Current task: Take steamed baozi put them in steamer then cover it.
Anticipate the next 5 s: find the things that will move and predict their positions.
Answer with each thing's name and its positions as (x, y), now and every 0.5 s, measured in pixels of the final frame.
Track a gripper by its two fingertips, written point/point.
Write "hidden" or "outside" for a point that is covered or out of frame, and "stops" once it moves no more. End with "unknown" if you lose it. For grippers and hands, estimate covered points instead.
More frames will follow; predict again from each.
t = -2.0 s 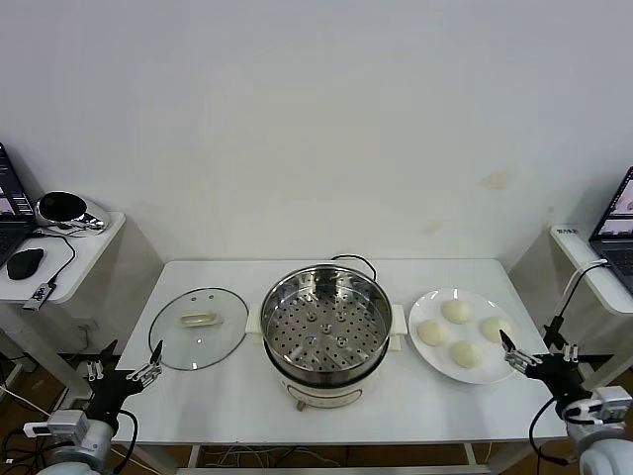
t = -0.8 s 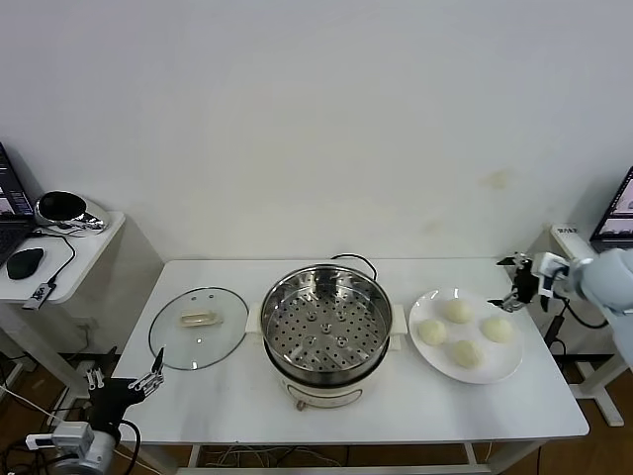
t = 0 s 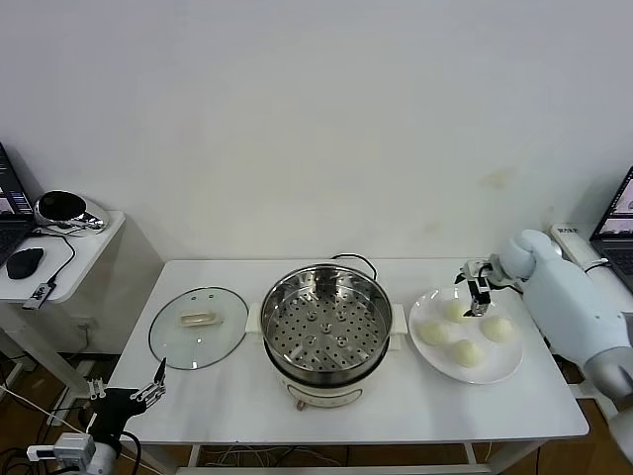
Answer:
white baozi: (456, 311) (456, 311) (456, 311) (456, 310) (456, 296) (436, 260) (369, 242) (325, 260) (317, 274) (317, 285) (314, 291)
robot's right gripper: (457, 288)/(465, 318) (455, 293)/(464, 322) (459, 297)/(466, 326) (461, 301)/(465, 321) (464, 286)/(467, 304) (425, 229)/(431, 248) (345, 234)/(361, 251) (311, 261)/(332, 270) (308, 277)/(330, 282) (309, 287)/(331, 292) (302, 286)/(336, 297)

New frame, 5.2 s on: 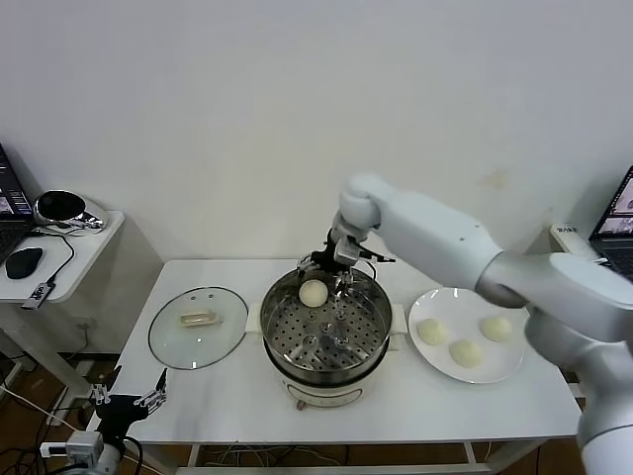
white baozi: (431, 332) (431, 332) (431, 332) (431, 332) (431, 332) (431, 332) (431, 332) (432, 328) (435, 320) (436, 277) (379, 271)
robot's left gripper: (122, 365)/(166, 368) (130, 359)/(173, 363) (133, 361)/(176, 365) (131, 367)/(174, 370) (132, 370)/(175, 374) (132, 373)/(175, 376) (132, 373)/(175, 377) (133, 374)/(176, 377) (137, 370)/(180, 374) (134, 360)/(177, 364) (125, 358)/(170, 361)
robot's right gripper: (309, 274)/(343, 289) (392, 244)/(415, 277) (455, 271)/(465, 307) (446, 301)/(453, 334) (440, 316)/(446, 347) (436, 317)/(442, 348) (436, 320)/(440, 346) (438, 319)/(441, 342) (445, 305)/(447, 326) (433, 260)/(438, 284) (370, 267)/(376, 291)

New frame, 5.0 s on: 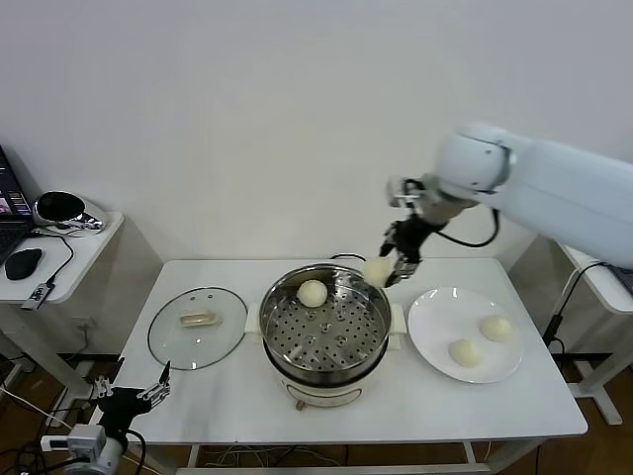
white baozi: (379, 271) (325, 301) (294, 320) (286, 325) stops
robot's left gripper: (125, 358)/(170, 361) (120, 355)/(165, 357) (123, 356)/(168, 356) (126, 356)/(170, 357) (123, 360)/(168, 360) (132, 365)/(177, 366) (137, 374)/(181, 376) (138, 378)/(182, 380) (139, 381)/(181, 382) (139, 381)/(182, 382) (139, 375)/(181, 377)
robot's right gripper: (370, 267)/(376, 291) (322, 299)/(327, 321) (295, 314)/(299, 335) (287, 309)/(293, 341) (335, 282)/(346, 316) (441, 281)/(452, 316) (472, 313)/(482, 347) (468, 330)/(479, 363) (463, 337)/(473, 369) (465, 341)/(473, 368) (470, 333)/(477, 356)

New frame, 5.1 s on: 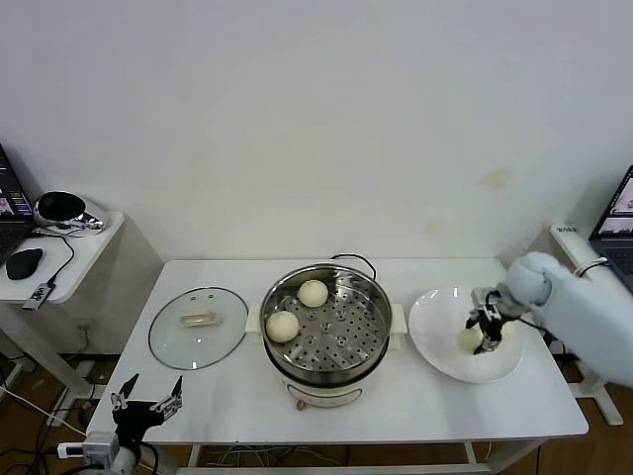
white baozi: (473, 340) (431, 286) (372, 293) (331, 308) (323, 333) (322, 353) stops
robot's right gripper: (469, 325)/(476, 348) (419, 273)/(431, 296) (345, 280)/(368, 296) (315, 314)/(343, 317) (310, 337)/(338, 335) (308, 359)/(338, 357) (308, 328)/(349, 334) (389, 257)/(414, 289) (473, 265)/(484, 300) (488, 294)/(500, 326) (494, 309)/(508, 339)

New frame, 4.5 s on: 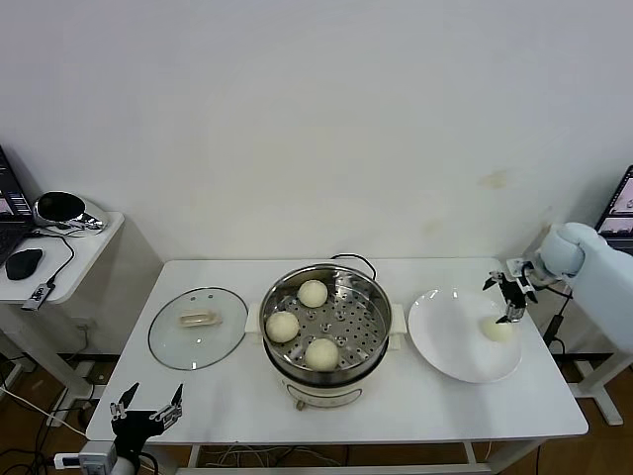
white baozi: (497, 329) (497, 329) (497, 328) (497, 324) (497, 321) (483, 301) (423, 294) (369, 293) (353, 306) (355, 313) (357, 315)
robot's left gripper: (140, 383)/(183, 384) (138, 385)/(181, 386) (137, 385)/(180, 386) (136, 384)/(179, 384) (137, 384)/(180, 384) (132, 374)/(175, 375) (129, 364)/(173, 367) (126, 358)/(171, 360) (126, 355)/(171, 357) (129, 355)/(174, 356) (133, 356)/(178, 358)
robot's right gripper: (488, 294)/(500, 326) (494, 309)/(508, 339) (496, 312)/(509, 342) (496, 313)/(508, 342) (498, 317)/(506, 338) (484, 282)/(492, 304) (418, 261)/(427, 284) (370, 284)/(378, 307) (355, 297)/(362, 318) (359, 302)/(366, 325) (363, 284)/(370, 317)

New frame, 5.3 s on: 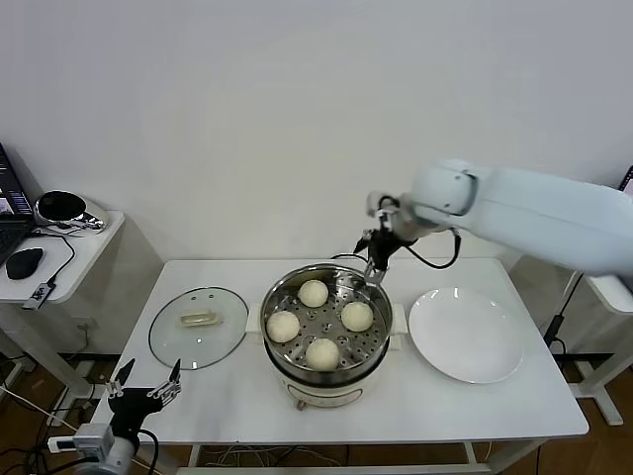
robot's left gripper: (134, 359)/(179, 359) (141, 358)/(185, 357) (144, 352)/(189, 353) (137, 332)/(182, 342) (181, 310)/(200, 335) (183, 301)/(193, 325) (181, 296)/(189, 320) (185, 293)/(194, 317) (186, 284)/(195, 307) (186, 282)/(194, 303) (189, 291)/(192, 299)
robot's right gripper: (360, 253)/(358, 289) (398, 212)/(376, 244) (447, 232)/(413, 246) (509, 309)/(473, 305) (533, 340)/(496, 331) (537, 352)/(500, 342) (534, 361)/(496, 350) (533, 363)/(496, 353) (533, 363)/(495, 353) (535, 365)/(498, 354) (538, 365)/(500, 354)

